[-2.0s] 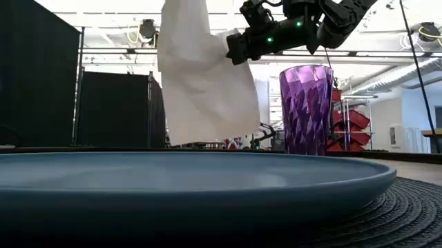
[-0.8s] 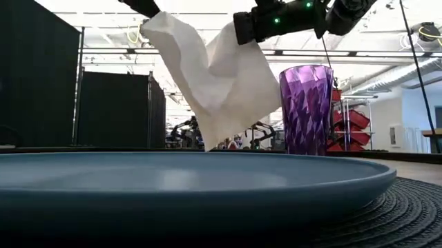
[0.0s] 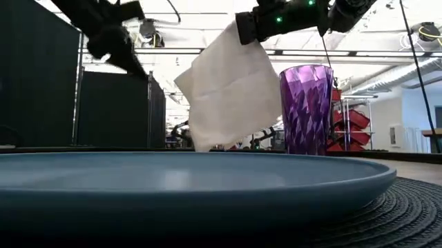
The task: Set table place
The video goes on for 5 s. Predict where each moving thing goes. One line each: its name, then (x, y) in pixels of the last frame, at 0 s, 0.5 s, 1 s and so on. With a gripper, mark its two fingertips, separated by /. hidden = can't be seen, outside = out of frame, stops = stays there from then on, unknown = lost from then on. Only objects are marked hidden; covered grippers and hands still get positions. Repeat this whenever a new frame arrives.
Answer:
white paper napkin: (232, 90) (219, 81) (217, 76) (216, 75) (216, 72) (213, 79) (202, 86) (190, 85) (189, 81) (188, 79) (177, 92)
left gripper: (145, 81)/(148, 79) (156, 73)/(158, 70) (159, 71)/(161, 68) (160, 71)/(163, 68) (164, 67)/(166, 64) (160, 68)/(162, 66) (148, 64)/(150, 61) (139, 57)/(141, 55) (137, 57)/(140, 54) (135, 60)/(137, 57) (135, 59)/(137, 56)
right gripper: (237, 28)/(238, 31) (233, 14)/(235, 17) (232, 5)/(233, 8) (231, 3)/(232, 5) (230, 2)/(232, 4) (228, 9)/(229, 12) (226, 18)/(227, 23) (220, 15)/(222, 22) (214, 8)/(215, 16) (210, 6)/(211, 12) (209, 27)/(211, 37)

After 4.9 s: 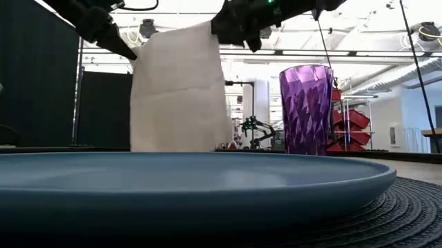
white paper napkin: (179, 91) (171, 94) (170, 94) (169, 91) (164, 87) (159, 83) (166, 83) (166, 83) (167, 78) (162, 80) (166, 88)
left gripper: (135, 60)/(137, 57) (135, 56)/(137, 54) (136, 55)/(138, 52) (137, 52)/(138, 49) (136, 46)/(138, 43) (135, 41)/(137, 37) (139, 43)/(141, 37) (140, 43)/(141, 38) (137, 43)/(138, 38) (127, 51)/(129, 47) (130, 55)/(132, 51)
right gripper: (211, 25)/(212, 34) (203, 33)/(207, 48) (199, 31)/(204, 48) (196, 27)/(202, 44) (192, 23)/(198, 39) (188, 20)/(195, 34) (188, 17)/(195, 30) (189, 18)/(192, 24) (190, 9)/(192, 14) (193, 8)/(194, 13) (196, 18)/(198, 24)

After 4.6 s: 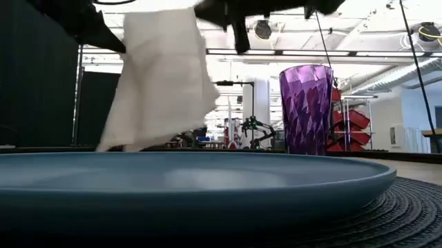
white paper napkin: (160, 81) (167, 90) (174, 98) (181, 107) (169, 86) (161, 76) (169, 105) (182, 125) (196, 132) stops
left gripper: (125, 53)/(126, 49) (131, 56)/(133, 51) (138, 59)/(140, 54) (144, 61)/(146, 56) (124, 42)/(126, 37) (111, 33)/(113, 29) (131, 66)/(133, 62) (147, 96)/(149, 92) (162, 109)/(164, 106) (157, 110)/(159, 107) (152, 111)/(155, 109)
right gripper: (193, 9)/(195, 14) (197, 21)/(198, 26) (200, 32)/(202, 38) (204, 44)/(206, 50) (199, 20)/(201, 22) (199, 10)/(200, 10) (211, 58)/(213, 61) (226, 92)/(228, 97) (231, 99)/(233, 103) (233, 98)/(235, 104) (230, 90)/(233, 97)

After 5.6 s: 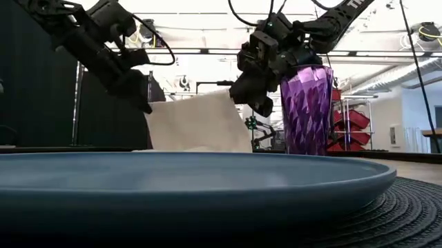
white paper napkin: (198, 130) (192, 137) (186, 145) stops
left gripper: (149, 114)/(152, 111) (141, 123)/(143, 120) (132, 132)/(135, 130) (134, 132)/(138, 130) (117, 130)/(124, 126) (127, 88)/(131, 84) (144, 47)/(148, 43) (149, 48)/(153, 45) (153, 51)/(157, 47) stops
right gripper: (229, 90)/(232, 97) (223, 80)/(225, 90) (217, 70)/(218, 83) (218, 70)/(218, 84) (215, 59)/(215, 72) (226, 90)/(229, 93) (223, 136)/(228, 140) (210, 114)/(213, 117) (242, 69)/(245, 71) (280, 68)/(284, 69) (298, 99)/(302, 99)

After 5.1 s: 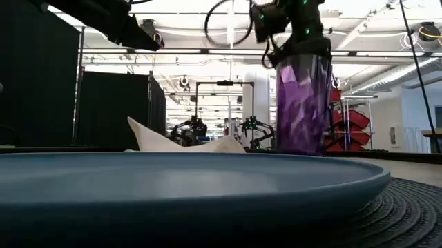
white paper napkin: (186, 146) (186, 146) (186, 146) (186, 146) (186, 146) (186, 146) (187, 146) (186, 146) (186, 146) (186, 146) (175, 146)
purple faceted cup: (303, 108) (267, 104) (223, 110) (180, 117) (171, 118) (197, 117) (220, 117) (225, 122) (226, 123) (226, 123) (229, 90)
left gripper: (156, 51)/(160, 47) (157, 50)/(160, 45) (157, 50)/(160, 45) (157, 50)/(160, 45) (155, 53)/(159, 49) (153, 56)/(157, 52) (153, 57)/(157, 53) stops
right gripper: (301, 105)/(306, 105) (303, 81)/(305, 81) (264, 66)/(269, 77) (226, 51)/(233, 72) (184, 38)/(231, 47) (185, 30)/(238, 38) (197, 60)/(227, 85) (208, 91)/(228, 102) (208, 71)/(224, 69) (220, 92)/(226, 88) (234, 66)/(237, 64)

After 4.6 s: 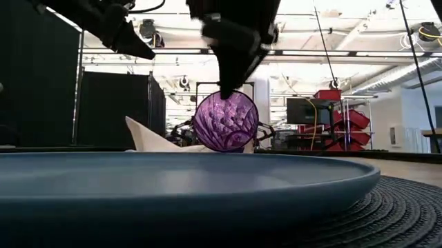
white paper napkin: (186, 146) (172, 146) (166, 146) stops
purple faceted cup: (226, 123) (229, 81) (265, 55) (294, 80) (305, 111) (310, 123) (310, 127) stops
right gripper: (224, 99)/(227, 95) (237, 58)/(240, 56) (279, 39)/(282, 37) (307, 68)/(311, 68) (313, 100)/(317, 100) (316, 107)/(320, 107) (315, 107)/(321, 107) (310, 100)/(318, 101) (296, 94)/(305, 96) (257, 107)/(265, 112) (218, 121)/(224, 128)

